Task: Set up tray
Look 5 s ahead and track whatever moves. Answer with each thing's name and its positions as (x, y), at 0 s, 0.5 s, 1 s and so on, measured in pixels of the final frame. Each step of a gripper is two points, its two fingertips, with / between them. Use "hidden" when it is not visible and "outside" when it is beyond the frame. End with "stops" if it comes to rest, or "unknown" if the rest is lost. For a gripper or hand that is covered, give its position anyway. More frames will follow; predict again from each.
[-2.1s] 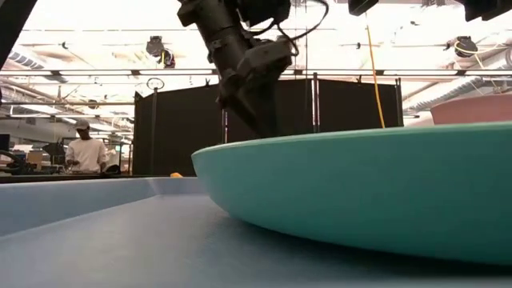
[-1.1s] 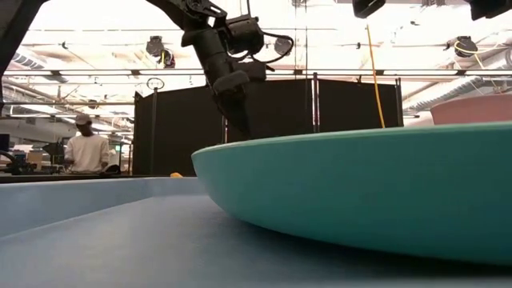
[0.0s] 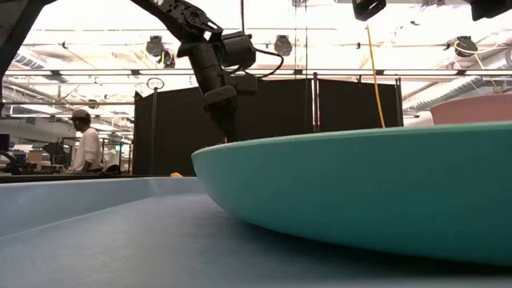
light blue bowl: hidden hidden hidden (230, 164) (236, 118) (249, 99) (262, 80) (273, 68) (281, 82) (308, 78) (336, 74)
robot's left gripper: (233, 143)/(233, 143) (234, 147)/(235, 148) (235, 155)/(235, 156) (232, 150)/(232, 150) (237, 105)/(237, 105) (240, 78)/(240, 78) (246, 43)/(246, 42) (249, 42)/(249, 41) (248, 55)/(247, 54) (270, 1)/(269, 0) (300, 46)/(299, 46)

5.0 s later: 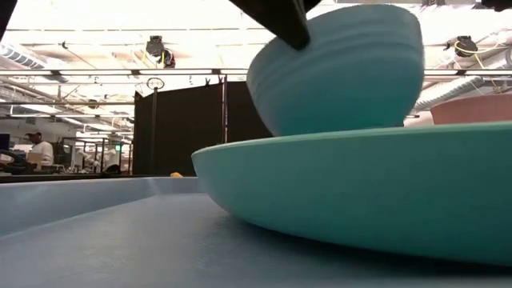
light blue bowl: (336, 74) (337, 90) (366, 86) (382, 86) (410, 93) (432, 106) (440, 112) (440, 112) (440, 112) (442, 112) (446, 111)
robot's left gripper: (300, 46)/(299, 46) (290, 64)/(289, 63) (302, 66)/(301, 65) (303, 64)/(301, 63) (310, 61)/(300, 58) (321, 63)/(312, 61) (326, 19)/(307, 9) (257, 48)/(238, 45) (227, 104)/(208, 109) (203, 144)/(179, 152) (206, 158)/(185, 157)

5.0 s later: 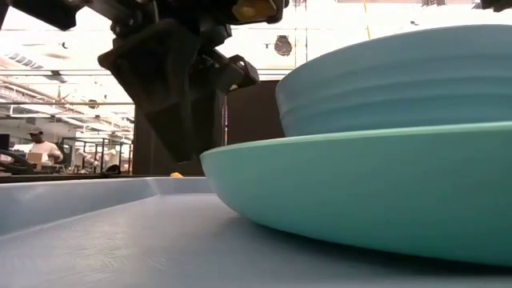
light blue bowl: (446, 111) (458, 110) stops
teal plate: (424, 190) (435, 191) stops
robot's left gripper: (206, 158)/(185, 157) (229, 151)/(211, 148) (209, 149)/(193, 151) (226, 117)/(220, 122) (197, 154)/(192, 160) (172, 161)/(166, 165) (163, 170)/(157, 176) (174, 163)/(166, 175) (182, 170)/(169, 185) (191, 175)/(177, 192) (193, 184)/(183, 196)

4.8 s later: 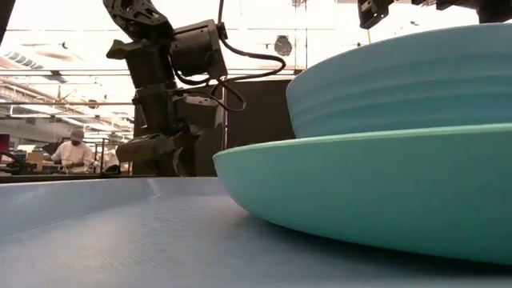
yellow cloth napkin: hidden hidden hidden (194, 170) (184, 169) (170, 164) (156, 157) (145, 154) (134, 151) (124, 157) (124, 147)
robot's left gripper: (194, 179)/(181, 194) (196, 188)/(192, 193) (188, 184)/(188, 185) (180, 158)/(180, 158) (163, 151)/(162, 151) (146, 150)/(146, 150) (153, 104)/(152, 104) (155, 93)/(155, 93) (148, 123)/(148, 123) (141, 130)/(141, 129) (176, 119)/(176, 116)

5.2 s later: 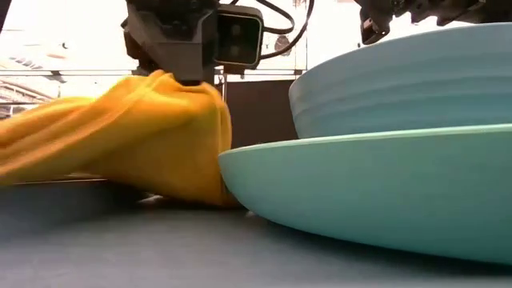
teal plate: (440, 191) (438, 191) (438, 191) (438, 191) (438, 191) (438, 191) (438, 191) (438, 191) (438, 191) (438, 191) (447, 173)
yellow cloth napkin: (124, 142) (100, 204) stops
robot's left gripper: (186, 102)/(185, 86) (190, 101)/(187, 65) (249, 41)/(247, 25) (242, 57)/(242, 48) stops
robot's right gripper: outside outside outside/(335, 20) outside/(378, 13) outside/(493, 29) outside outside outside outside outside outside

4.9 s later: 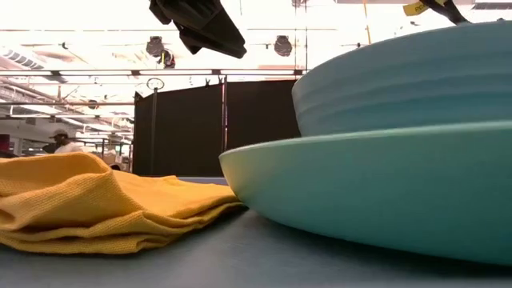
light blue bowl: (463, 109) hidden hidden (472, 125) (471, 127) stops
teal plate: (442, 190) (468, 108) (465, 114) (463, 170) (462, 195) (462, 194) (460, 191) stops
robot's right gripper: outside outside outside outside outside (510, 165)/outside outside outside (488, 38)/(479, 62) (470, 58)/(466, 71) (506, 80)/(506, 80)

